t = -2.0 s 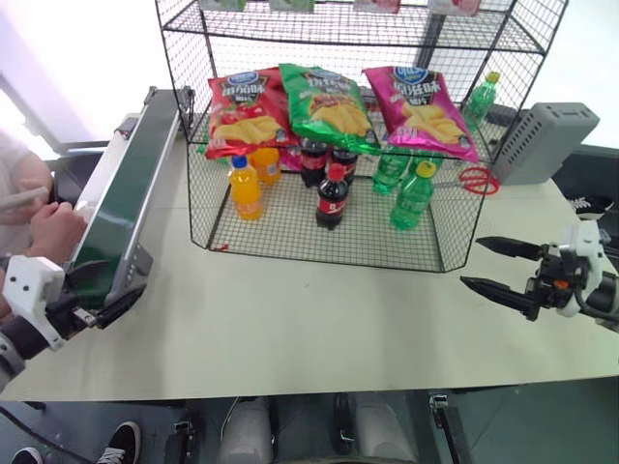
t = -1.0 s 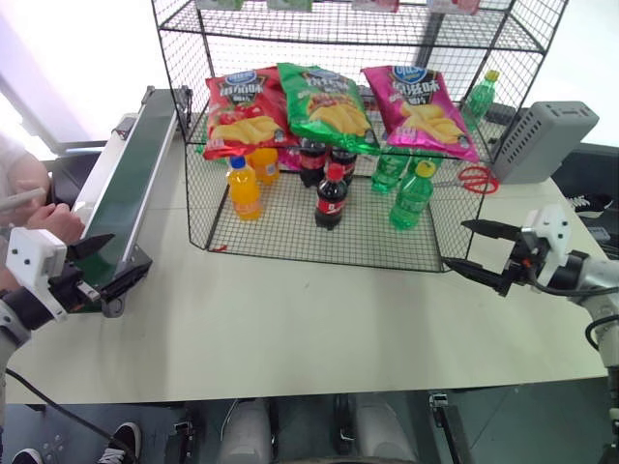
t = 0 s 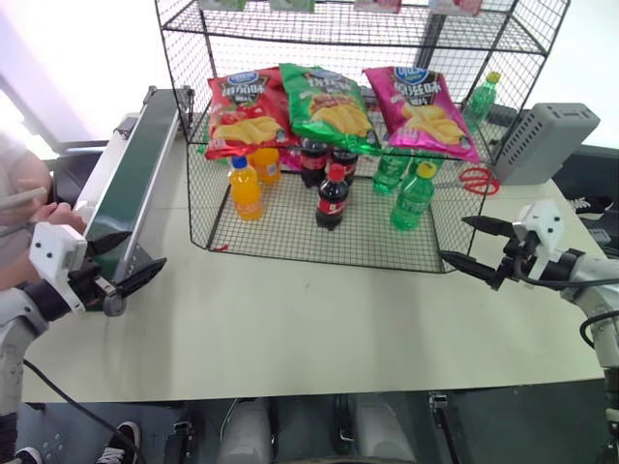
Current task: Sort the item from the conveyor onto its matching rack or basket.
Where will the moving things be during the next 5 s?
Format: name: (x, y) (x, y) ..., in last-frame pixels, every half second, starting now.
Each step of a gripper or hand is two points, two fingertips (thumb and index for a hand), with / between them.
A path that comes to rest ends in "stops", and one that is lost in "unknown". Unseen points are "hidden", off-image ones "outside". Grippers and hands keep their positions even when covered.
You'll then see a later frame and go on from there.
pink chip bag: (421, 111) (429, 114) (429, 114) (426, 116) (346, 117) (86, 78) (106, 59) (164, 70) (161, 111) (148, 133) (133, 161)
white smartphone: (15, 200) hidden hidden hidden hidden hidden (67, 170) (64, 170) hidden (54, 170) (41, 184)
left gripper: (133, 232)/(166, 258) (133, 234)/(167, 259) (135, 234)/(169, 260) (138, 236)/(172, 263) (140, 241)/(173, 268) (141, 244)/(174, 271) (141, 246)/(174, 273) (140, 248)/(174, 275) (135, 249)/(170, 276) (121, 248)/(159, 276) (75, 258)/(116, 299)
right gripper: (460, 218)/(439, 252) (462, 217)/(437, 249) (458, 215)/(432, 249) (455, 216)/(431, 251) (450, 218)/(427, 252) (444, 218)/(422, 253) (428, 219)/(411, 256) (420, 220)/(404, 258) (414, 220)/(399, 259) (397, 226)/(385, 267) (338, 246)/(332, 289)
hand on the left: (19, 184)/(37, 205) outside outside outside outside outside (62, 151)/(50, 177) (58, 154)/(45, 179) outside (48, 162)/(41, 185) (46, 165)/(18, 198)
hand on the right: (54, 204)/(70, 206) (39, 201)/(56, 179) (356, 99)/(370, 75) (408, 91)/(422, 71) (393, 95)/(410, 83) outside (72, 20)/(80, 4) (144, 52)/(153, 43) (135, 127)/(145, 119) (29, 186)/(44, 166) (29, 258)/(45, 258)

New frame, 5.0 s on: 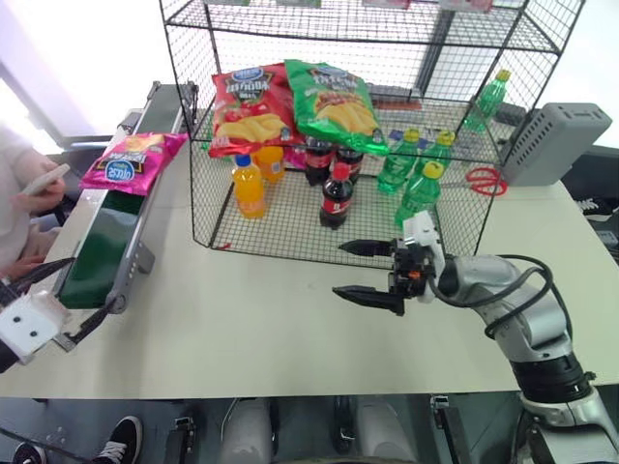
pink chip bag: (133, 161) (116, 198) (104, 222) (91, 246) (99, 257) (172, 288) (224, 278) (259, 274) (293, 271) (424, 153) (468, 121)
white smartphone: (41, 184) (31, 189) (26, 191) (21, 192) (16, 192) (21, 188) (21, 188) (20, 188) (19, 188) (33, 183) (26, 186)
left gripper: (75, 258)/(116, 299) (10, 309)/(68, 320) (33, 294)/(71, 302) (56, 278)/(74, 284) (86, 264)/(93, 270) (166, 285)/(173, 290) (206, 273)/(213, 277) (224, 266)/(231, 270) (242, 259)/(249, 262) (230, 238)/(237, 262) (240, 228)/(250, 254)
right gripper: (338, 246)/(332, 289) (324, 252)/(322, 300) (325, 250)/(322, 297) (327, 247)/(322, 294) (331, 241)/(326, 287) (336, 236)/(336, 276) (333, 260)/(334, 290) (335, 277)/(333, 295) (338, 295)/(333, 301) (432, 199)/(426, 205) (469, 164)/(465, 169)
hand on the left: (46, 165)/(18, 198) (39, 174)/(4, 206) (33, 175)/(4, 207) (27, 175)/(4, 208) (22, 176)/(3, 208) (27, 174)/(3, 205) (26, 174)/(3, 206) (26, 173)/(3, 206) (25, 173)/(3, 206) (41, 167)/(12, 201) (34, 169)/(6, 203)
hand on the right: (29, 258)/(45, 258) (42, 242)/(54, 243) (40, 238)/(53, 240) (38, 234)/(52, 237) (37, 232)/(52, 236) (39, 230)/(54, 235) outside outside outside outside outside

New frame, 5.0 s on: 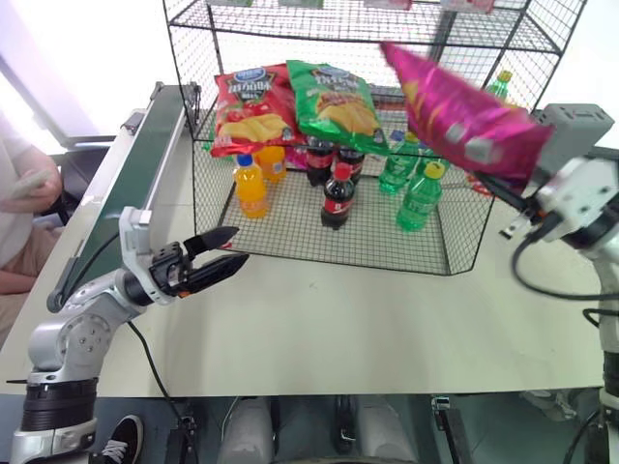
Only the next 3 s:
pink chip bag: (468, 121) (460, 117) (434, 96) (434, 92) (426, 100) (427, 105) (427, 110)
left gripper: (240, 228)/(250, 254) (250, 222)/(264, 259) (253, 232)/(269, 269) (250, 238)/(268, 274) (250, 239)/(269, 274) (203, 234)/(229, 267) (166, 231)/(197, 261)
right gripper: (469, 164)/(465, 169) (498, 135)/(493, 145) (464, 114)/(462, 123) (482, 85)/(445, 126) (471, 95)/(432, 139) (452, 176)/(429, 219) (437, 242)/(427, 282)
hand on the left: (34, 169)/(6, 203) (31, 172)/(4, 206) (24, 177)/(2, 210) (23, 177)/(2, 210) (25, 175)/(2, 208) (30, 173)/(4, 206) (34, 171)/(5, 204)

